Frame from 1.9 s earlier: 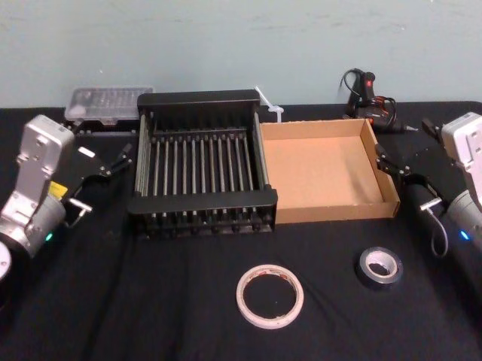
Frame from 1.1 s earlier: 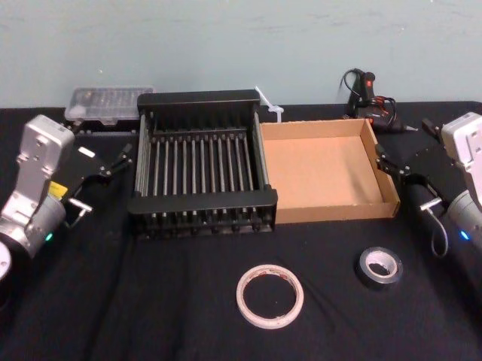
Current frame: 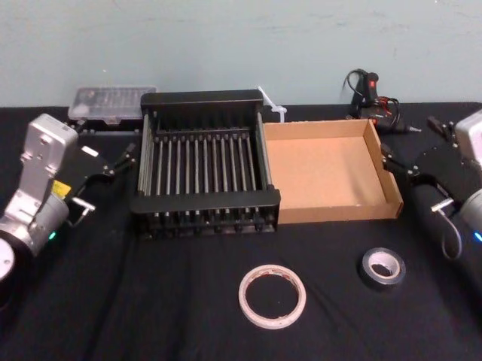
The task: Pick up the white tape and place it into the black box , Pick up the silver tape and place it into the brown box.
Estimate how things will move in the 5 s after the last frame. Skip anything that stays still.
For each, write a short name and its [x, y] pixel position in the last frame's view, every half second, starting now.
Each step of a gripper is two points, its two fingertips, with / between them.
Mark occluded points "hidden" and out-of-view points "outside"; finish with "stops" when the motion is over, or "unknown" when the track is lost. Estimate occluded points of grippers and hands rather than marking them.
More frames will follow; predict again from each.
robot's right gripper: [388, 145]/[432, 123] [402, 164]/[446, 139] [399, 209]/[438, 183] [392, 235]/[429, 211] [389, 246]/[424, 222] [388, 256]/[422, 231] [385, 262]/[419, 238] [382, 265]/[416, 242] [382, 265]/[416, 241] [385, 262]/[412, 243] [395, 256]/[405, 249]

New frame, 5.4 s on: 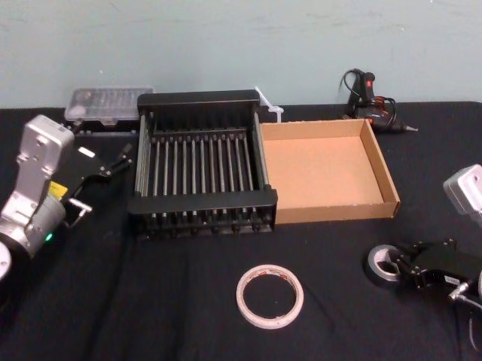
silver tape roll: [386, 265] [385, 262] [381, 232] [369, 201] [355, 171] [343, 159] [343, 159] [342, 177] stops
robot's right gripper: [398, 255]/[404, 251] [397, 252]/[403, 248] [395, 220]/[401, 216] [384, 186]/[390, 183] [365, 159]/[372, 156] [352, 150]/[358, 147] [352, 149]/[358, 146] [345, 152]/[363, 143] [337, 156]/[371, 139] [337, 158]/[372, 140] [320, 196]/[350, 167]

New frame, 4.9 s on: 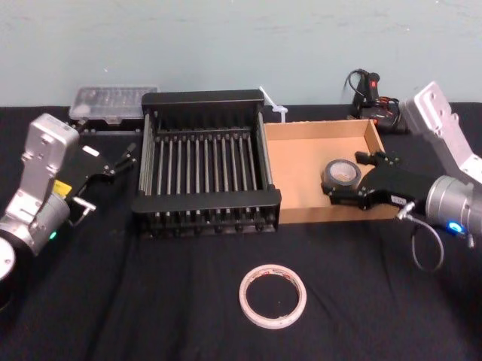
robot's right gripper: [325, 186]/[358, 160] [303, 228]/[327, 192] [289, 259]/[307, 218] [278, 276]/[294, 235] [274, 283]/[289, 243] [273, 294]/[286, 253] [271, 299]/[284, 258] [270, 300]/[284, 260] [270, 301]/[283, 261] [270, 301]/[283, 261] [272, 292]/[280, 268]

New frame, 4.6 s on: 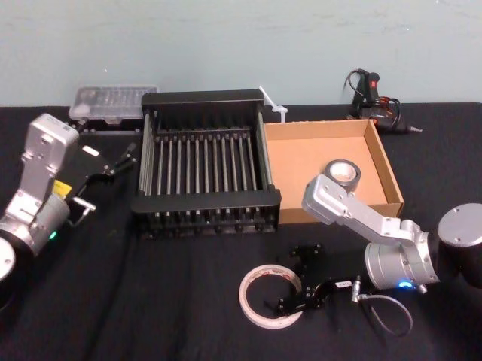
white tape roll: [271, 296] [270, 301] [275, 309] [276, 311] [284, 301] [307, 275] [327, 236] [322, 199] [299, 173] [272, 160] [251, 154]
robot's right gripper: [270, 300]/[283, 262] [273, 290]/[280, 270] [278, 282]/[279, 277] [278, 282]/[279, 277] [283, 275]/[284, 271] [311, 249]/[313, 245] [341, 215]/[343, 211] [338, 175]/[341, 172] [316, 154]/[319, 151] [287, 138]/[290, 135] [261, 132]/[264, 128]

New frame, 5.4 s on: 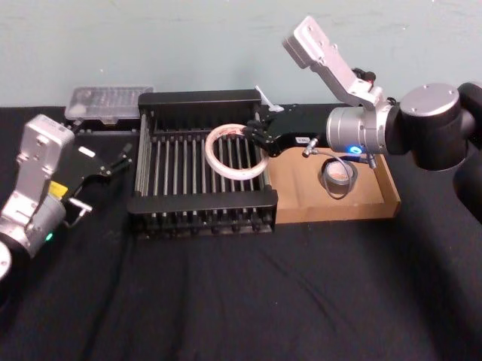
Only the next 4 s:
white tape roll: [236, 152] [236, 164] [232, 178] [228, 190] stops
robot's right gripper: [251, 131]/[254, 128] [252, 131]/[255, 127] [245, 137]/[259, 122] [239, 143]/[265, 116] [266, 115]/[300, 88] [325, 124]/[367, 100] [349, 146]/[393, 127] stops

